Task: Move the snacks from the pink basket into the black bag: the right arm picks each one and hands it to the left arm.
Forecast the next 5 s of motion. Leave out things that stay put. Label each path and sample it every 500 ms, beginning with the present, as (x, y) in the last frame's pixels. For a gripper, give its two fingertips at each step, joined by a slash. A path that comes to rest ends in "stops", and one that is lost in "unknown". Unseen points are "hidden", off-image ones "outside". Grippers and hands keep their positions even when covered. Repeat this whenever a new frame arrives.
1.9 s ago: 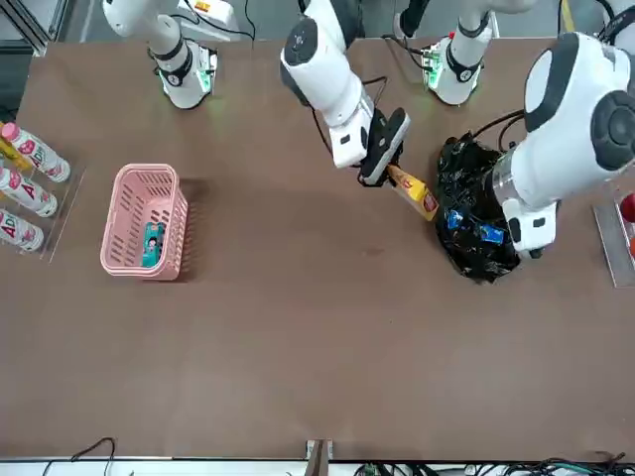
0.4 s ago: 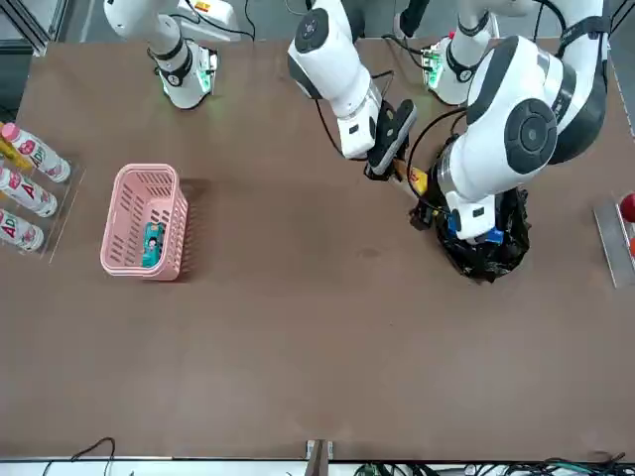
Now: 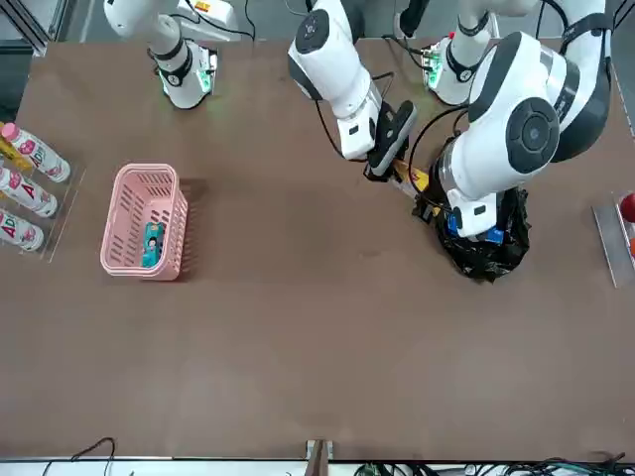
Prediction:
yellow snack box: (413, 183) (415, 181) (434, 180) (491, 190) (513, 191) (506, 188) (500, 194) (494, 201) (492, 211) stops
left gripper: (392, 180)/(402, 167) (391, 183)/(408, 161) (388, 193)/(416, 157) (368, 219)/(396, 181) (322, 256)/(350, 217) (273, 273)/(301, 237) (212, 259)/(240, 229) (151, 245)/(178, 222) (135, 244)/(161, 225) (130, 241)/(156, 224) (131, 238)/(156, 222)
right gripper: (419, 201)/(429, 186) (422, 200)/(432, 186) (448, 201)/(458, 185) (517, 215)/(525, 197) (537, 211)/(546, 194) (530, 204)/(536, 188) (524, 209)/(529, 193) (518, 213)/(522, 198) (517, 225)/(520, 199) (519, 239)/(523, 187) (536, 241)/(543, 191)

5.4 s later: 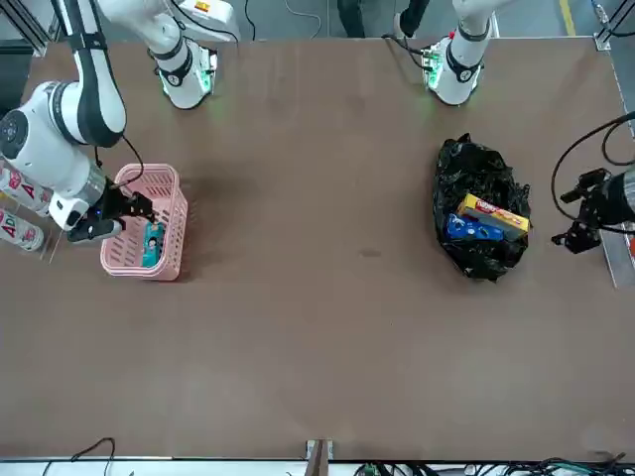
left gripper: (133, 236)/(157, 220) (135, 236)/(157, 223) (141, 241)/(162, 233) (143, 242)/(163, 235) stops
right gripper: (553, 240)/(562, 198) (573, 217)/(593, 184) (566, 210)/(574, 195) (558, 196)/(565, 177) (551, 182)/(555, 159) (548, 185)/(551, 162) (541, 191)/(544, 170) (534, 191)/(537, 169) (533, 192)/(536, 170) (528, 192)/(532, 172) (525, 192)/(529, 172)

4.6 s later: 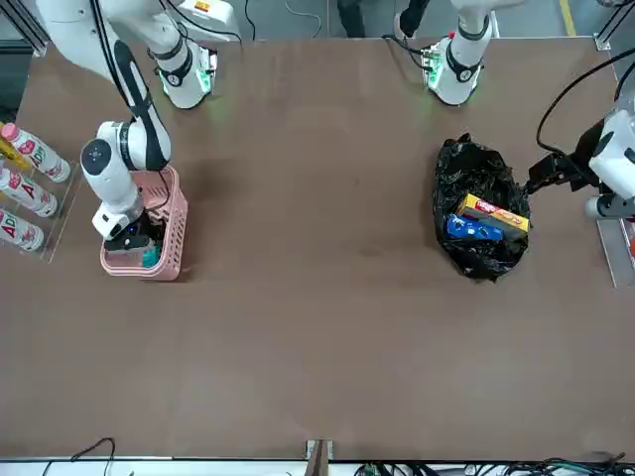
teal snack pack: (153, 244) (153, 244) (153, 244) (153, 244) (153, 244) (152, 244) (152, 244) (146, 233) (138, 217) (130, 205) (145, 198)
left gripper: (146, 243)/(164, 239) (145, 244)/(163, 240) (145, 244)/(162, 241) (146, 245)/(161, 242) (147, 245)/(161, 242) (146, 244)/(160, 241) (146, 244)/(160, 241) (140, 232)/(154, 228) (132, 217)/(146, 212) (125, 206)/(139, 201) (141, 199)/(156, 194)
right gripper: (526, 192)/(530, 172) (525, 192)/(529, 172) (525, 192)/(529, 172) (524, 193)/(528, 173) (526, 194)/(529, 174) (530, 195)/(533, 175) (535, 195)/(537, 176) (537, 195)/(539, 176) (542, 196)/(545, 177) (545, 198)/(549, 178) (520, 206)/(524, 192)

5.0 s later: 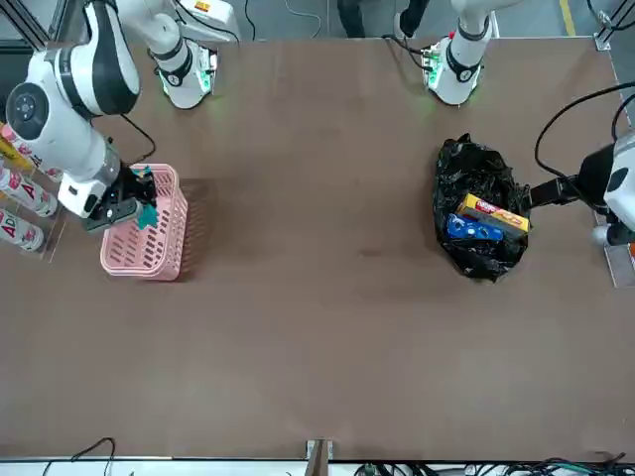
teal snack pack: (145, 198) (177, 190) (244, 171) (292, 178) (339, 186) (367, 193) (379, 189) (382, 186) (382, 185) (383, 184) (389, 184)
left gripper: (141, 199)/(156, 194) (180, 195)/(188, 189) (242, 182)/(250, 178) (287, 192)/(293, 184) (332, 202)/(336, 190) (359, 209)/(362, 197) (373, 205)/(375, 194) (377, 203)/(378, 192) (377, 203)/(378, 191) (377, 206)/(378, 193) (376, 216)/(379, 201)
right gripper: (520, 206)/(524, 192) (507, 210)/(511, 200) (500, 229)/(504, 222) (463, 213)/(467, 206) (427, 196)/(431, 189) (395, 186)/(399, 180) (376, 185)/(380, 179) (375, 187)/(379, 181) (376, 181)/(380, 176) (380, 181)/(383, 176) (388, 181)/(390, 176)

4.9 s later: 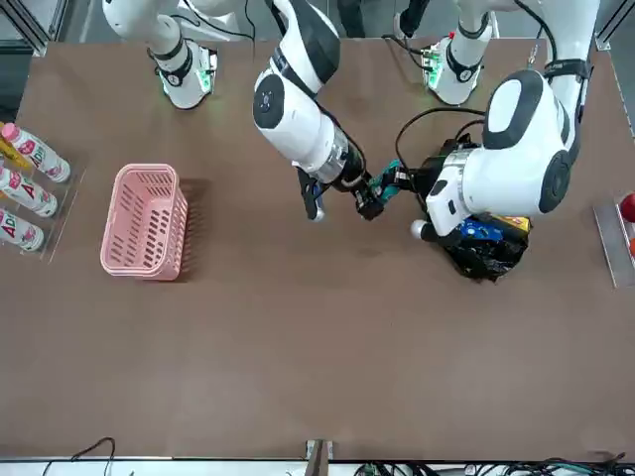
teal snack pack: (385, 183) (407, 188) (472, 182) (495, 168) (508, 162) (504, 169) (502, 187) (505, 206) stops
left gripper: (377, 214)/(379, 198) (371, 222)/(380, 212) (361, 226)/(368, 216) (319, 242)/(326, 232) (269, 254)/(275, 244) (205, 259)/(208, 247) (153, 251)/(153, 238) (128, 229)/(126, 217) (115, 222)/(112, 210) (117, 222)/(114, 210) (115, 215)/(112, 203)
right gripper: (382, 181)/(385, 176) (410, 181)/(413, 176) (477, 178)/(480, 172) (500, 166)/(503, 159) (511, 161)/(515, 154) (505, 169)/(509, 162) (503, 182)/(507, 173) (517, 195)/(521, 184) (543, 200)/(547, 192) (568, 200)/(571, 187) (572, 184)/(577, 163)

